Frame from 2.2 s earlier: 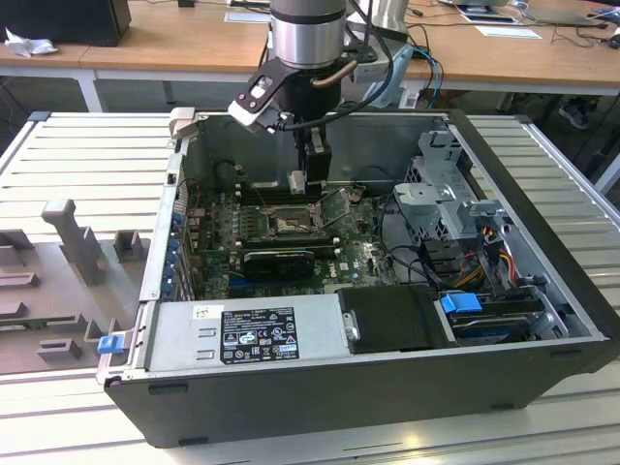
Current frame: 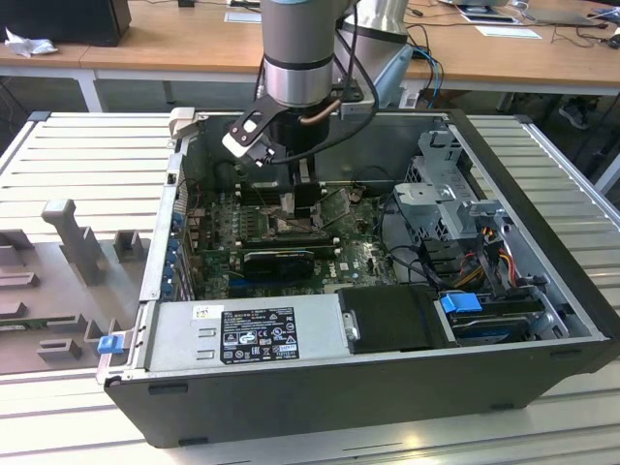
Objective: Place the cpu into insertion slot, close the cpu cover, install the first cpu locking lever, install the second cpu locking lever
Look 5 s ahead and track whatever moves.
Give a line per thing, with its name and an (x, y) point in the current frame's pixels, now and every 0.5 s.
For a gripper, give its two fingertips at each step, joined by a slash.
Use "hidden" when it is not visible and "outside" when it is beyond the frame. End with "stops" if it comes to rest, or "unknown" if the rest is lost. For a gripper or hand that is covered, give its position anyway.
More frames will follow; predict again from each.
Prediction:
silver CPU chip: (295, 204) (294, 208) (293, 212) (293, 215) stops
gripper: (302, 217)/(299, 196) (299, 219)/(296, 199) (296, 223)/(293, 203) (296, 228)/(293, 208) stops

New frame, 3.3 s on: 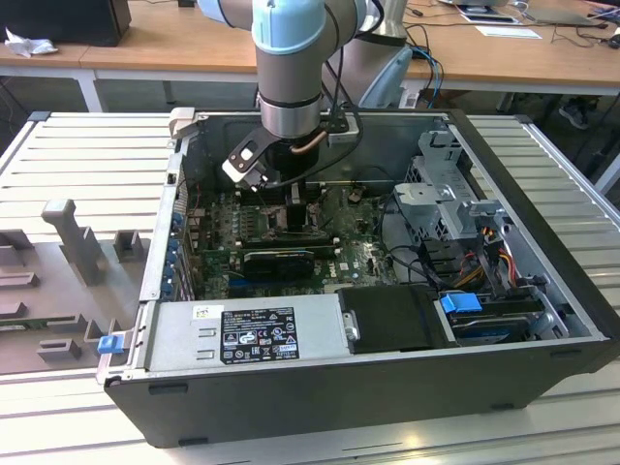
gripper: (296, 233)/(293, 210) (296, 233)/(293, 211) (295, 233)/(293, 213) (296, 234)/(293, 211) (295, 224)/(294, 210) (295, 214)/(295, 213) (295, 212)/(295, 212) (295, 209)/(295, 209) (295, 204)/(295, 204) (298, 202)/(298, 202) (301, 200)/(301, 200)

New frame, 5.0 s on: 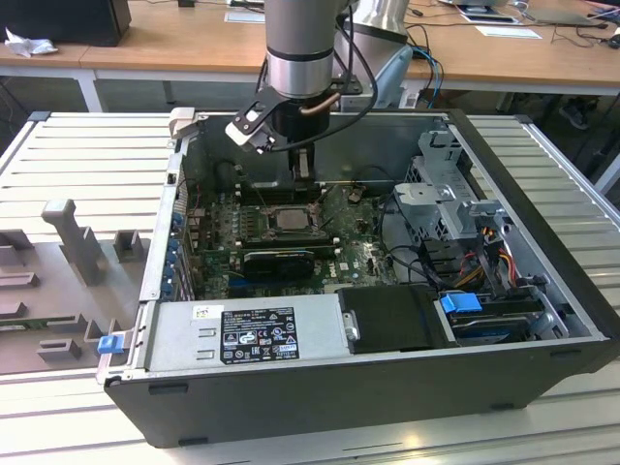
gripper: (301, 200)/(301, 200) (301, 197)/(301, 196) (301, 196)/(301, 195) (301, 194)/(301, 193) (302, 191)/(302, 190) (302, 188)/(302, 188) (302, 185)/(302, 185) (302, 182)/(302, 182) (302, 180)/(302, 180) (303, 178)/(303, 178) (303, 174)/(303, 174)

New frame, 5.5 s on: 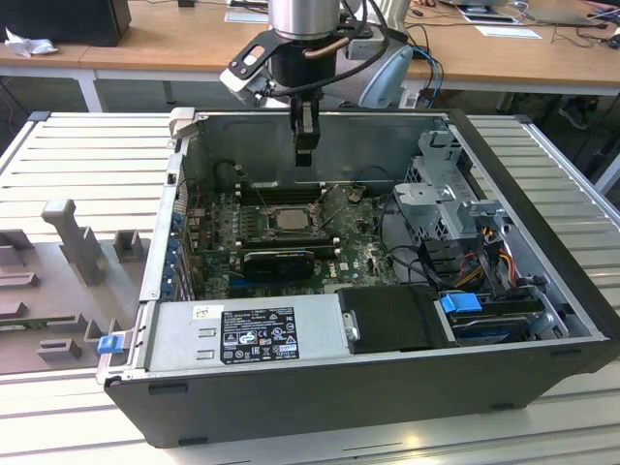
gripper: (304, 166)/(304, 165) (304, 156)/(304, 156) (309, 156)/(309, 155) (311, 156)/(311, 155) (312, 155)/(312, 155) (319, 160)/(319, 160) (318, 167)/(318, 167) (320, 169)/(320, 169) stops

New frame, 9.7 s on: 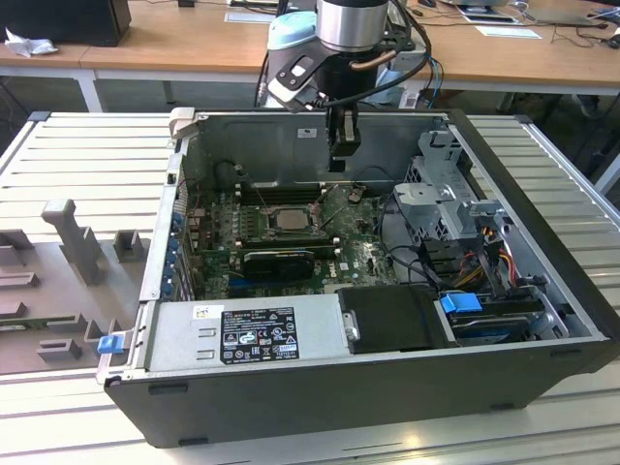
metal CPU socket cover: (332, 206) (332, 206) (332, 206) (332, 206) (332, 206) (332, 206) (332, 206) (332, 206) (331, 206) (325, 204) (308, 211)
gripper: (337, 171)/(337, 171) (337, 171)/(337, 171) (338, 171)/(338, 171) (343, 172)/(342, 172) (348, 173)/(348, 173) (350, 175)/(350, 175) (353, 180)/(353, 180) (355, 188)/(355, 187) (357, 195)/(357, 194) (346, 197)/(346, 197) (324, 199)/(324, 198)

